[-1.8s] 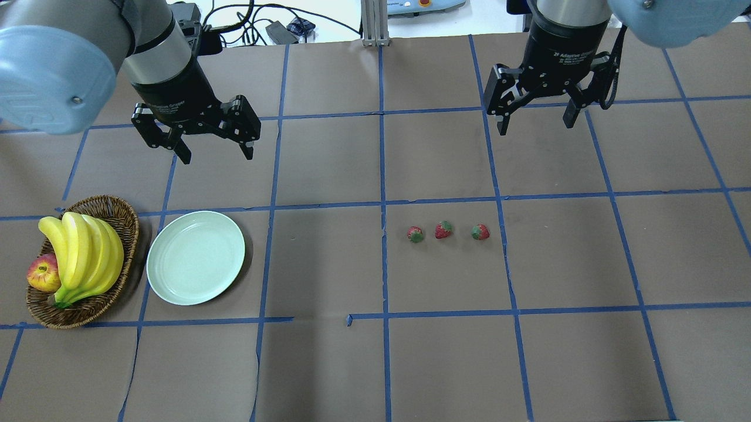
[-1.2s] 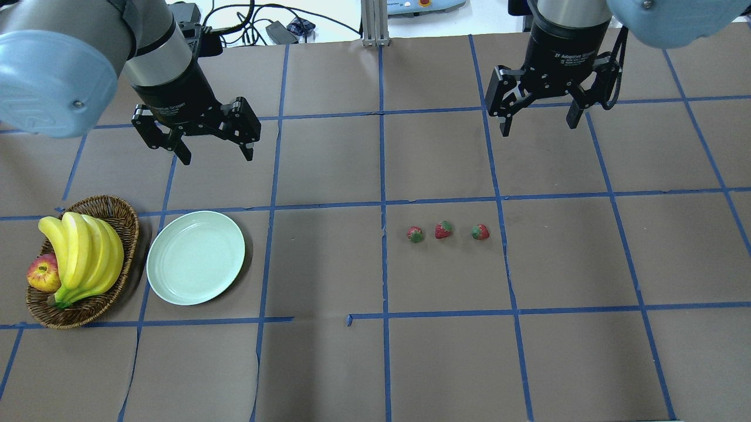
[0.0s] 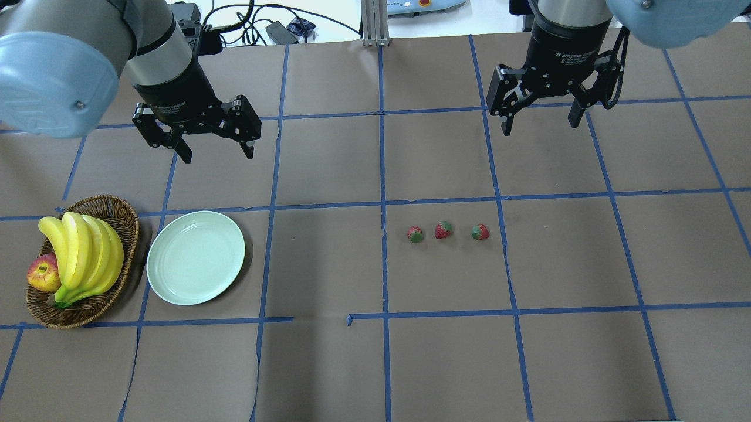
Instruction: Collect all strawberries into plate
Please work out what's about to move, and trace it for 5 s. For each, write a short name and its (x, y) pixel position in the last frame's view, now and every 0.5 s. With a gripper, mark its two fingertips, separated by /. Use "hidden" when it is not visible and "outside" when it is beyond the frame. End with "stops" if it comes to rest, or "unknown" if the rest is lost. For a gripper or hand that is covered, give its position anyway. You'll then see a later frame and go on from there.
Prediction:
red strawberry: (480, 232) (480, 232) (480, 232) (480, 232) (480, 232) (480, 232) (480, 232) (480, 232) (480, 232) (481, 231) (484, 216)
robot's left gripper: (192, 159)/(249, 154) (197, 167)/(253, 162) (201, 172)/(256, 168) (204, 180)/(259, 176) (206, 179)/(260, 175) (209, 177)/(262, 171) (210, 179)/(263, 174) stops
robot's right gripper: (507, 132)/(568, 124) (505, 132)/(565, 125) (501, 142)/(560, 135) (480, 164)/(533, 156) (462, 195)/(506, 185) (457, 222)/(493, 209) (456, 230)/(489, 216) (457, 232)/(487, 216) (463, 235)/(491, 219) (468, 236)/(488, 224) (475, 226)/(487, 219)

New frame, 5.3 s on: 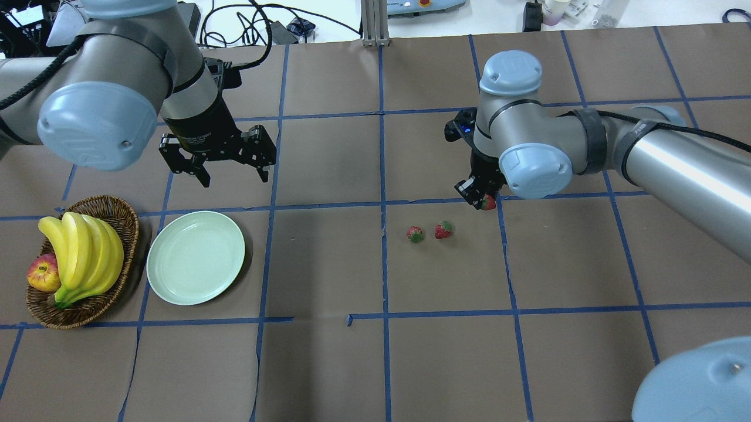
red strawberry: (486, 202) (463, 173) (410, 191) (373, 216) (363, 229) (362, 236) (366, 242) stops
robot's right gripper: (477, 204)/(490, 196) (459, 172)/(473, 166) (400, 193)/(415, 187) (364, 217)/(379, 212) (354, 231)/(368, 227) (353, 238)/(368, 233) (343, 236)/(376, 225) (362, 209)/(403, 193) (418, 198)/(460, 186) (434, 213)/(479, 215) (425, 220)/(468, 231)

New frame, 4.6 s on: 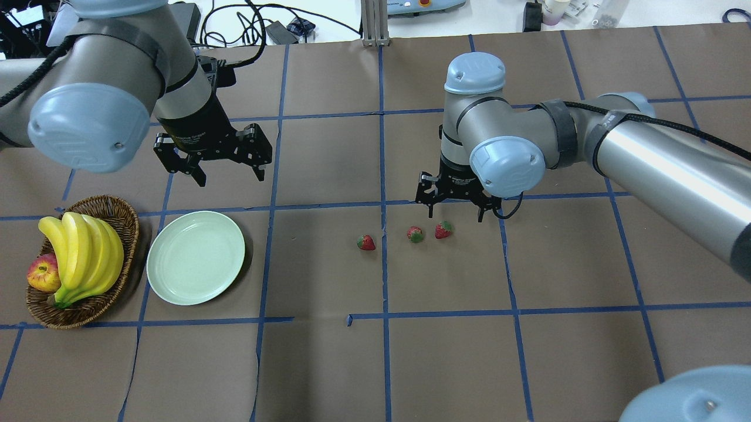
red strawberry: (444, 230) (444, 230) (444, 230) (444, 230) (444, 230) (446, 229) (449, 215) (438, 181) (401, 174) (353, 202) (332, 226)
robot's left gripper: (207, 183)/(260, 177) (210, 191)/(263, 186) (211, 193)/(264, 188) (215, 199)/(268, 194) (218, 201)/(270, 198) (217, 200)/(270, 197) (215, 197)/(268, 194) (210, 190)/(263, 186) (200, 186)/(253, 181) (184, 181)/(239, 176) (183, 181)/(237, 176)
robot's right gripper: (434, 214)/(478, 218) (423, 220)/(465, 232) (423, 225)/(463, 239) (428, 229)/(462, 241) (430, 230)/(462, 241) (434, 233)/(459, 241) (442, 227)/(455, 231) (440, 181)/(454, 185) (393, 178)/(408, 181) (345, 211)/(360, 213) (324, 233)/(338, 235)

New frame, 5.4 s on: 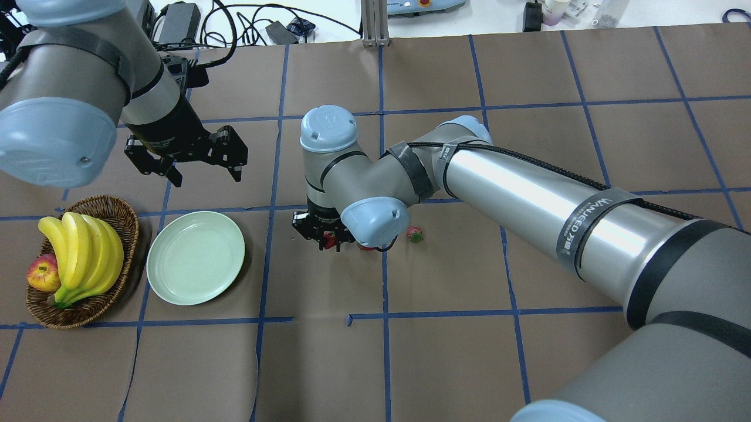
red strawberry with green top: (415, 234) (415, 234) (415, 234) (415, 234) (415, 234) (415, 234) (415, 234) (416, 234) (418, 234) (421, 226) (414, 193)
robot's right gripper: (325, 246)/(339, 247) (323, 251)/(339, 252) (313, 244)/(349, 248) (346, 203)/(392, 207) (388, 207)/(432, 205) (405, 233)/(446, 223) (408, 236)/(444, 226) (408, 244)/(444, 235) (411, 246)/(441, 238) (418, 239)/(430, 236) (410, 204)/(421, 202)

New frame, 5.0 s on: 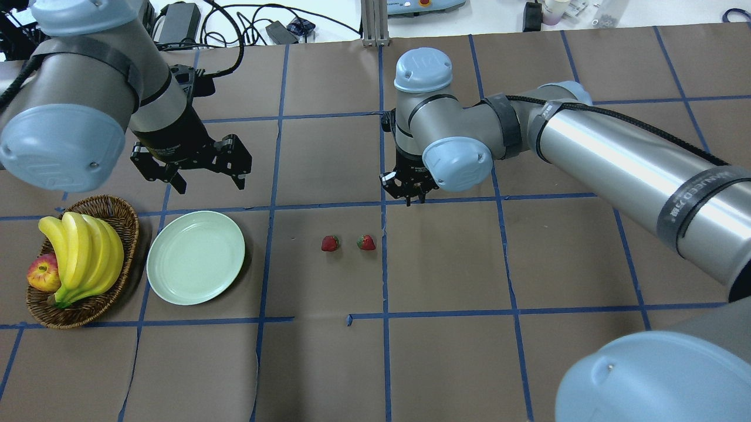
red strawberry with green top: (414, 193) (396, 184) (355, 193) (322, 219) (308, 231) (302, 240) (298, 250) stops
robot's left gripper: (187, 190)/(241, 185) (181, 184)/(235, 179) (161, 174)/(217, 169) (150, 172)/(206, 167) (151, 175)/(206, 170) (151, 176)/(207, 172) stops
robot's right gripper: (410, 205)/(422, 202) (386, 192)/(398, 190) (344, 205)/(357, 203) (320, 227)/(333, 224) (303, 242)/(316, 240) (298, 254)/(310, 251) (293, 258)/(306, 255) (287, 260)/(310, 256) (278, 248)/(319, 241) (297, 226)/(343, 218) (356, 187)/(404, 182)

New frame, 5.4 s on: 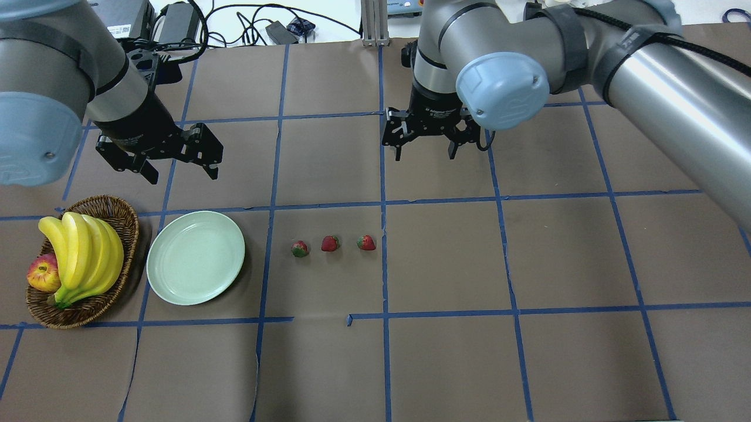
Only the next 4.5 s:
robot's left gripper: (159, 179)/(214, 174) (163, 180)/(217, 173) (172, 181)/(226, 174) (177, 178)/(231, 171) (219, 184)/(271, 180) (252, 208)/(298, 203) (269, 216)/(307, 212) (277, 229)/(311, 225) (286, 237)/(317, 233) (289, 246)/(316, 243)
robot's right gripper: (399, 158)/(448, 157) (460, 140)/(512, 135) (490, 129)/(548, 120) (477, 142)/(535, 136) (474, 150)/(529, 146) (475, 158)/(529, 153) (475, 169)/(529, 164) (475, 173)/(527, 169) stops

